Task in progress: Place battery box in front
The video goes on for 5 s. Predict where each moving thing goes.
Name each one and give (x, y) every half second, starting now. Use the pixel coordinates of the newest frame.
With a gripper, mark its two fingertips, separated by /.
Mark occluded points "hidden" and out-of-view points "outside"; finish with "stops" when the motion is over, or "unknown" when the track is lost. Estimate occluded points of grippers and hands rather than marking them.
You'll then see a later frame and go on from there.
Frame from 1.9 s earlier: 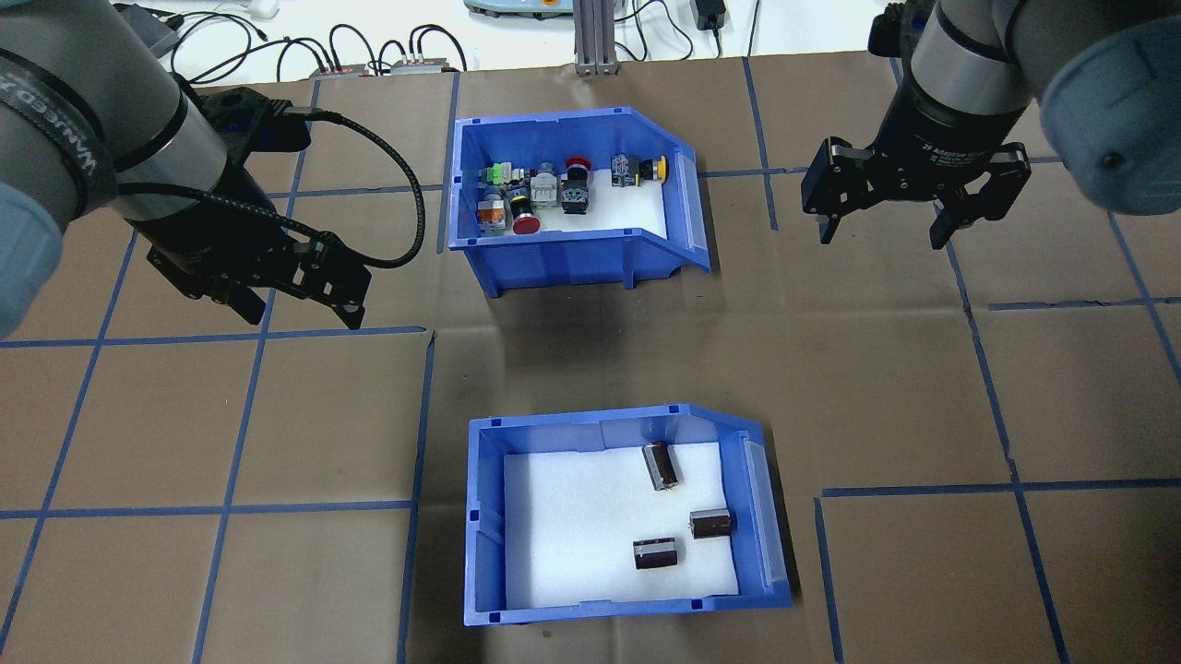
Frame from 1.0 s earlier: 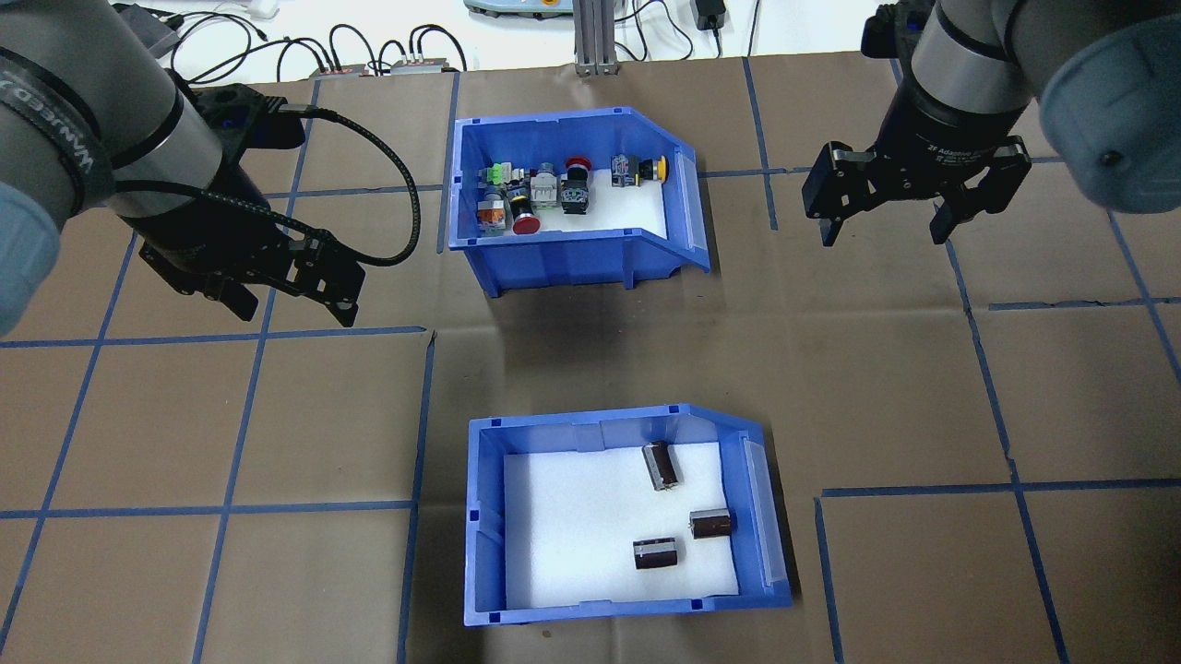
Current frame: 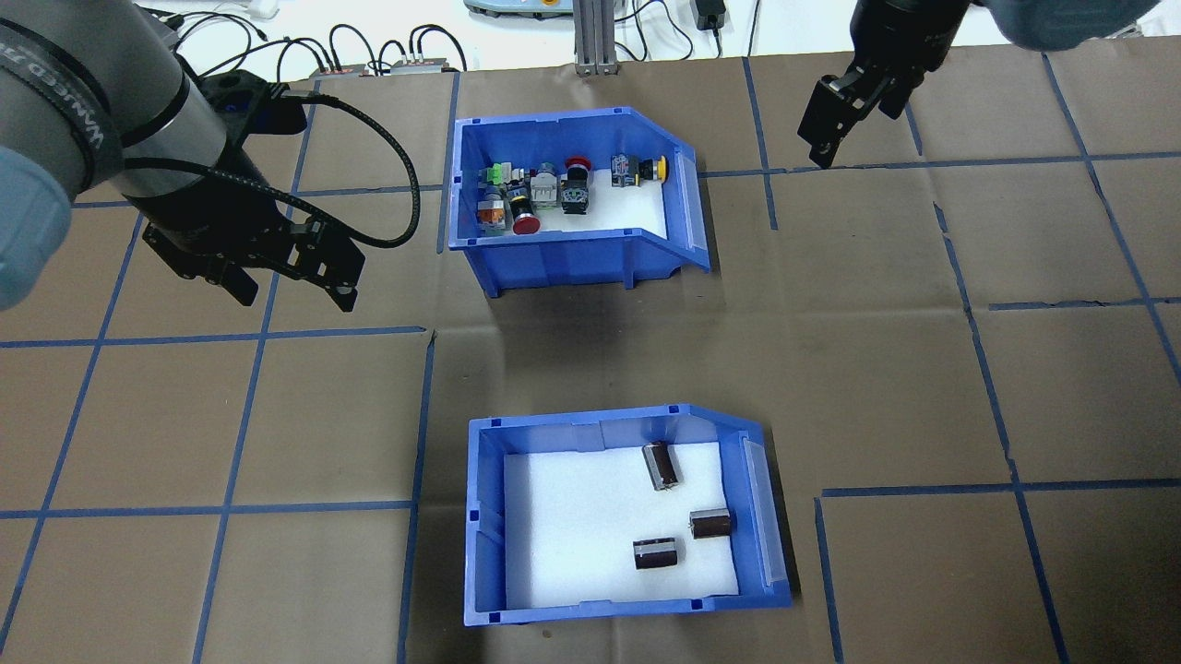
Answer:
blue bin with push buttons: (576, 199) (576, 199) (576, 199) (576, 199) (576, 199) (576, 199) (576, 199) (576, 199) (577, 208) (586, 167) (622, 131)
left gripper: (249, 303)/(349, 308) (258, 286)/(357, 288) (272, 263)/(369, 260) (260, 331)/(363, 291) (304, 475)/(384, 391) (405, 630)/(445, 525) (490, 653)/(516, 561) (554, 650)/(570, 567) (568, 634)/(577, 583) (573, 624)/(579, 593) (574, 622)/(579, 596)
right gripper: (821, 166)/(891, 114) (755, 139)/(785, 77) (684, 161)/(696, 89) (657, 174)/(665, 99) (604, 203)/(606, 126) (531, 259)/(524, 176) (522, 290)/(512, 205) (537, 295)/(526, 217) (536, 270)/(531, 230) (543, 210)/(541, 180) (579, 176)/(578, 146)

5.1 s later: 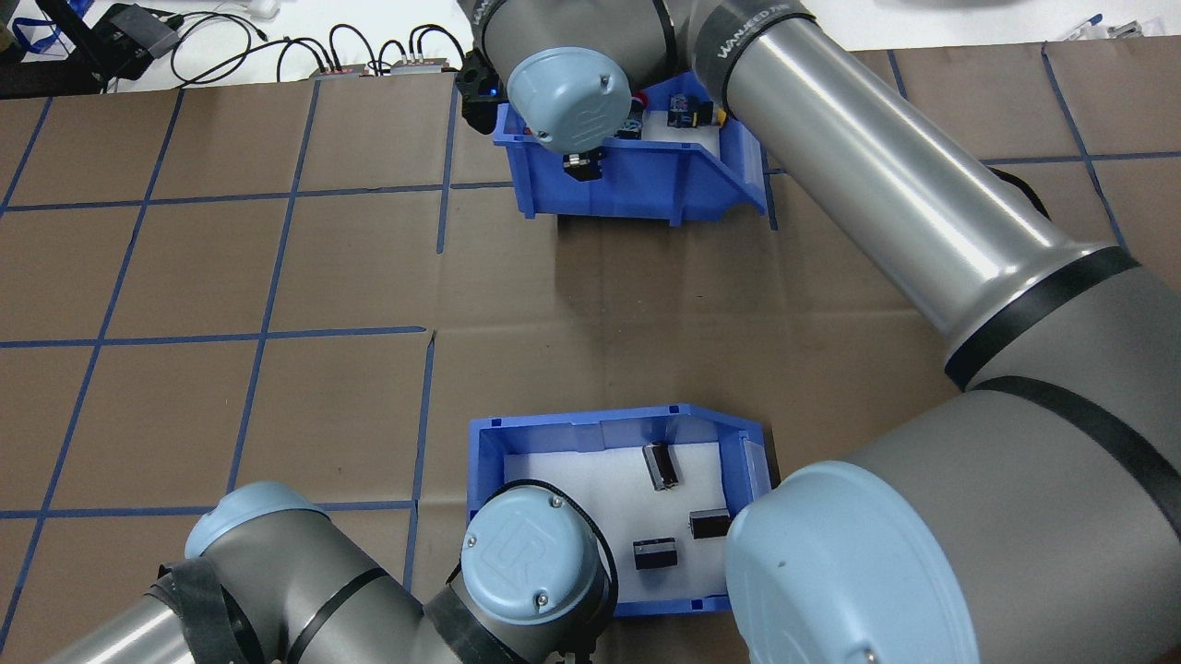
blue bin with push buttons: (627, 127) (778, 117) (900, 123) (985, 180) (985, 233) (984, 246) (984, 260) (966, 298) (922, 334) (842, 371) (750, 402)
blue bin with black batteries: (624, 515) (649, 515) (630, 446) (569, 335) (555, 240) (585, 168) (609, 171) (609, 180) (602, 184) stops
left gripper: (574, 622)/(579, 596) (582, 618)/(588, 591) (563, 551)/(570, 521) (499, 431)/(508, 401) (498, 320)/(507, 290) (539, 232)/(546, 203) (567, 229)/(573, 197) (575, 231)/(581, 190) (564, 235)/(571, 175) (513, 248)/(542, 173) (418, 287)/(499, 229)
right gripper: (585, 173)/(583, 144) (752, 145)/(747, 115) (906, 146)/(898, 116) (1010, 215)/(1005, 184) (1018, 285)/(1013, 254) (1017, 304)/(1011, 272) (1017, 321)/(1011, 290) (1001, 369)/(997, 337) (947, 415)/(945, 381) (843, 460)/(841, 428) (719, 494)/(720, 462)

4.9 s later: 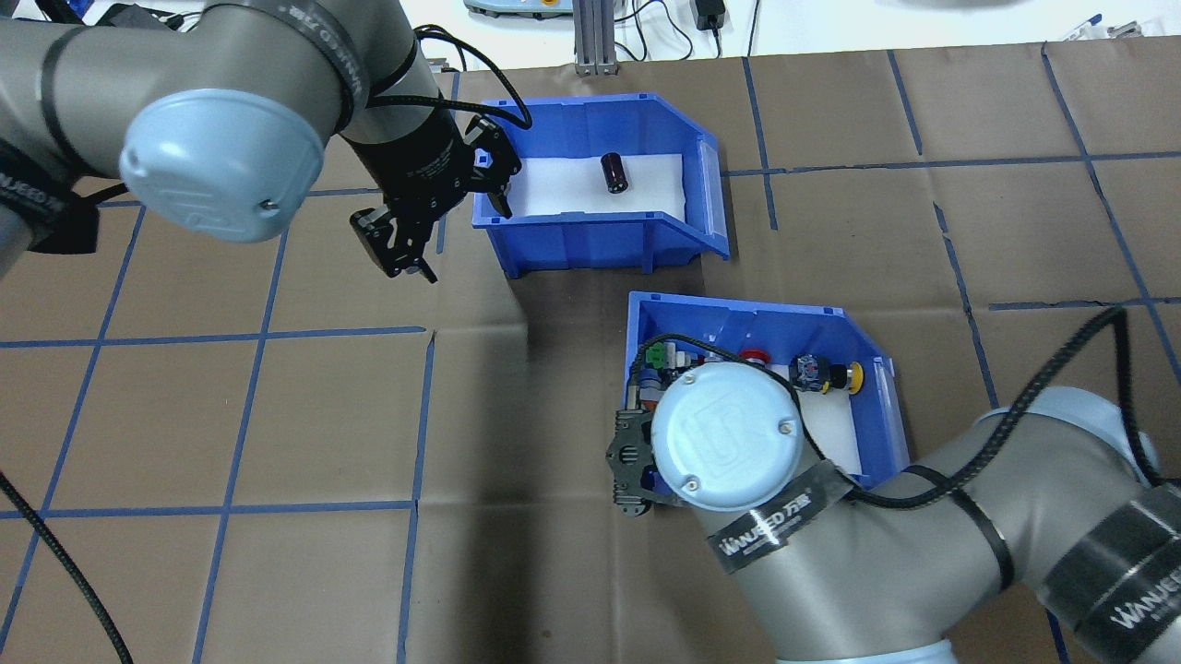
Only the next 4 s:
blue bin with push buttons: (762, 402) (686, 399) (661, 401) stops
left gripper: (430, 278)/(506, 212) (349, 332)/(460, 320) (274, 340)/(384, 345) (223, 344)/(332, 352) (196, 343)/(309, 351) (200, 321)/(313, 330) (216, 321)/(326, 330) stops
right gripper: (733, 494)/(734, 463) (641, 489)/(643, 460) (607, 489)/(609, 459) (599, 489)/(601, 459) (605, 500)/(605, 435) (656, 492)/(656, 395) (786, 407)/(722, 306) (830, 319)/(869, 261) (858, 260)/(967, 232)

